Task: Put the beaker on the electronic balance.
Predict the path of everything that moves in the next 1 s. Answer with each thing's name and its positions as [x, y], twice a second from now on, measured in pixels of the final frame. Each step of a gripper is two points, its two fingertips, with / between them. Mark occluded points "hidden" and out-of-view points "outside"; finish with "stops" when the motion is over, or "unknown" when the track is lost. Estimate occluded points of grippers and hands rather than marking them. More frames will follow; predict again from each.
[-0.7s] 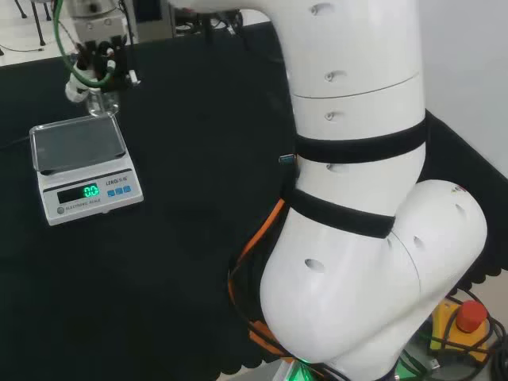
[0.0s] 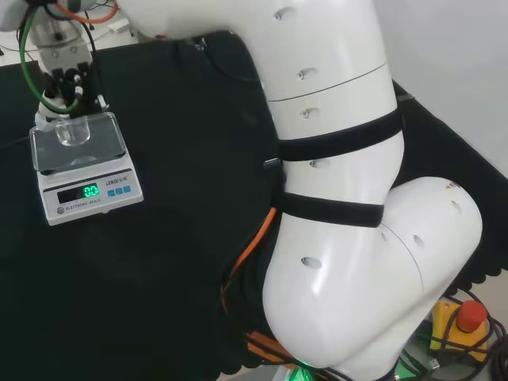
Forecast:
clear glass beaker: [71, 128] [70, 141] [76, 143]
robot gripper: [52, 127]/[86, 119] [49, 139]/[84, 131] [56, 141]/[90, 133]

